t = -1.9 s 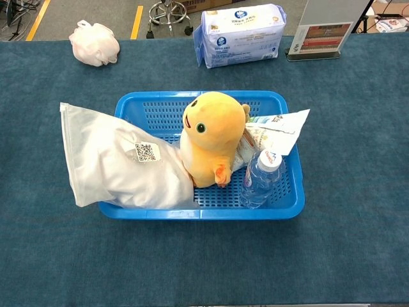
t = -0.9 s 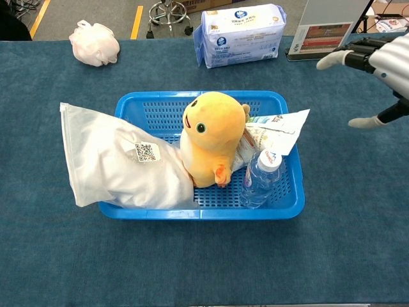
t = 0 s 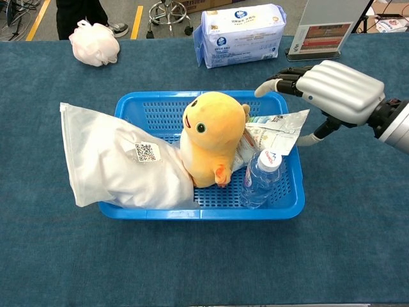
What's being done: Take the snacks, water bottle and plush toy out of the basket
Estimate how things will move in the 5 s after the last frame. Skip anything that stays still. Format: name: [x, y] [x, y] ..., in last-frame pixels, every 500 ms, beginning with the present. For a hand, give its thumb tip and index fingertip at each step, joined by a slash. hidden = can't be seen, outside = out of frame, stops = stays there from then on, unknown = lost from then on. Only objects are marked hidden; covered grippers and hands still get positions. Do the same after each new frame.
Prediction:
white snack packet: [266, 138] [265, 139] [265, 140] [265, 139] [265, 135] [263, 119] [313, 103] [367, 100] [376, 133] [359, 111] [359, 111]
five-fingered robot hand: [294, 142]/[256, 95] [290, 144]/[249, 112] [288, 144]/[257, 121] [286, 140]/[267, 126] [284, 135]/[268, 124] [280, 113]/[271, 101] [339, 94]/[334, 78] [399, 81]/[396, 60] outside [360, 106]/[323, 32] [314, 138]/[269, 87]

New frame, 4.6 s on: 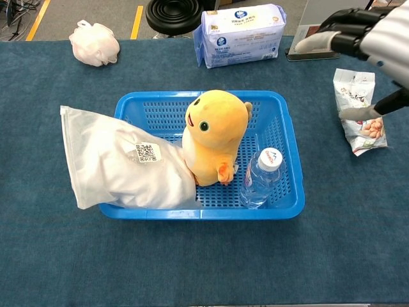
clear water bottle: [261, 179] [261, 179] [261, 179] [261, 179] [261, 179] [261, 179] [263, 179] [264, 166] [278, 130] [330, 118] [366, 141]
five-fingered robot hand: [339, 114]/[296, 49] [308, 144]/[262, 96] [288, 168]/[241, 131] [284, 179]/[239, 147] [283, 186]/[240, 156] [279, 187]/[242, 159] [276, 189]/[247, 162] [277, 177]/[251, 148] [292, 145]/[267, 107] [343, 137]/[321, 93] [390, 149]/[365, 105]

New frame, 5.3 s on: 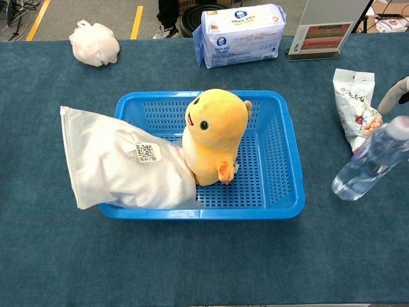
clear water bottle: [373, 159] [361, 175] [362, 178] stops
yellow plush dinosaur: [215, 136] [216, 135] [216, 135] [216, 135] [216, 135] [214, 136] [214, 134] [223, 118] [259, 91] [336, 68] [336, 115]
zip bag of white cloth: [124, 163] [125, 164] [125, 164] [125, 164] [125, 164] [125, 164] [127, 164] [132, 166] [137, 167] [141, 169] [141, 169]
five-fingered robot hand: [408, 157]/[380, 113] [382, 137]/[348, 72] [321, 121]/[287, 60] [278, 123]/[242, 67] [253, 129]/[215, 78] [240, 133]/[203, 88] [236, 131]/[206, 93] [243, 115]/[222, 75] [282, 93]/[265, 43] [360, 76]/[348, 16] outside

